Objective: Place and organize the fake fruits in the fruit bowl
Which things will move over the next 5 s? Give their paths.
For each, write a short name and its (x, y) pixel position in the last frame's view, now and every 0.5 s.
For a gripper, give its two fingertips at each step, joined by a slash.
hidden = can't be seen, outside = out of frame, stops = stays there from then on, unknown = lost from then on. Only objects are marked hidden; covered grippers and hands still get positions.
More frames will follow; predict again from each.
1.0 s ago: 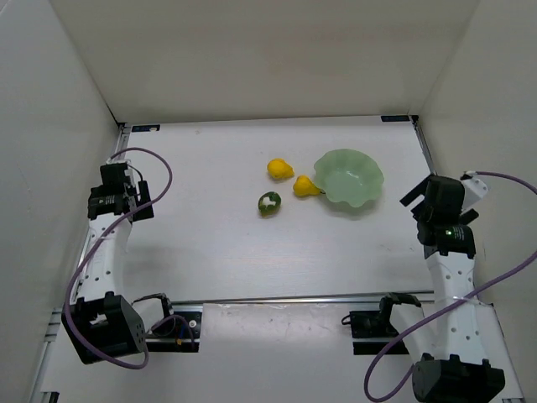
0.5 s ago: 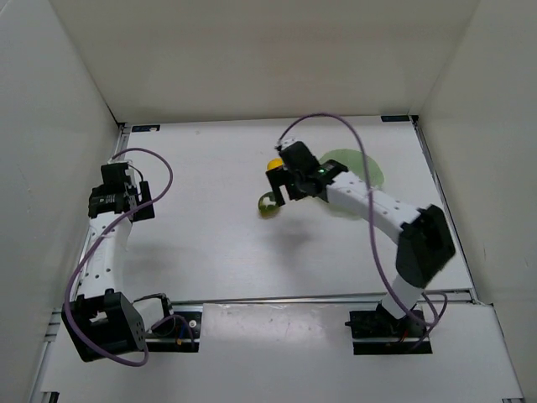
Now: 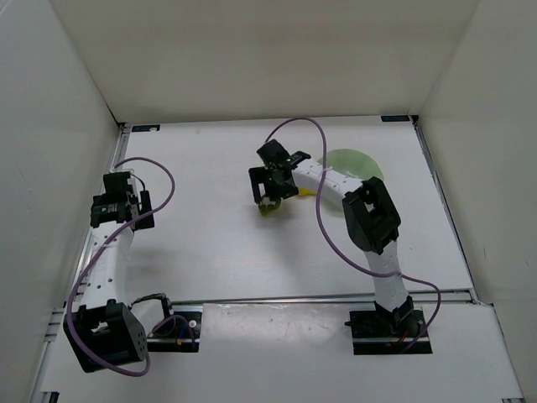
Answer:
green and yellow fake fruit: (269, 204) (270, 206) (338, 173) (352, 172) (353, 171) (353, 170) (353, 170) (355, 170) (359, 173) stops
yellow fake lemon: hidden hidden (280, 169) (283, 171) hidden hidden hidden (334, 172) (341, 183) (338, 178) hidden
robot's left gripper: (110, 228)/(142, 224) (117, 222)/(148, 222) (195, 170)/(217, 189) (263, 155)/(273, 178) (274, 160)/(280, 182) (272, 160)/(277, 174) (290, 130)/(301, 144) (321, 141)/(338, 163) (293, 116)/(315, 134) (178, 145)/(205, 152) (163, 162)/(190, 167)
robot's right gripper: (258, 202)/(282, 198) (262, 206)/(277, 206) (335, 162)/(352, 169) (353, 169)/(378, 181) (380, 163)/(406, 179) (379, 167)/(405, 182) (378, 183)/(404, 199) (391, 181)/(417, 200) (361, 183)/(391, 190) (295, 192)/(317, 178) (290, 189)/(311, 175)

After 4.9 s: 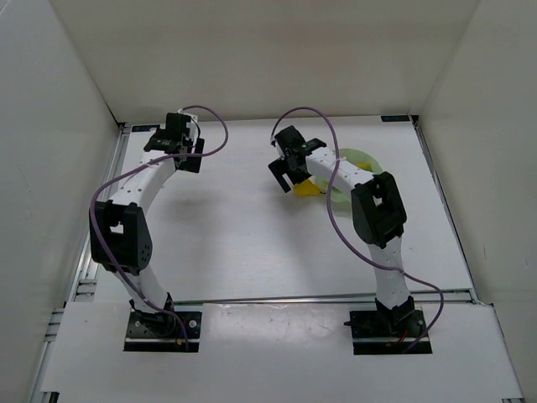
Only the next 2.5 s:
yellow fake pear: (306, 187) (302, 190) (337, 167) (344, 176) (341, 187) (341, 187)
robot's left gripper: (163, 162)/(190, 167) (162, 162)/(189, 167) (159, 161)/(186, 166) (150, 163)/(178, 167) (128, 173)/(158, 173) (108, 202)/(138, 196)
robot's right gripper: (290, 188)/(311, 174) (290, 192)/(304, 184) (301, 166)/(317, 167) (339, 170)/(363, 177) (380, 169)/(405, 184) (389, 213)/(410, 234)

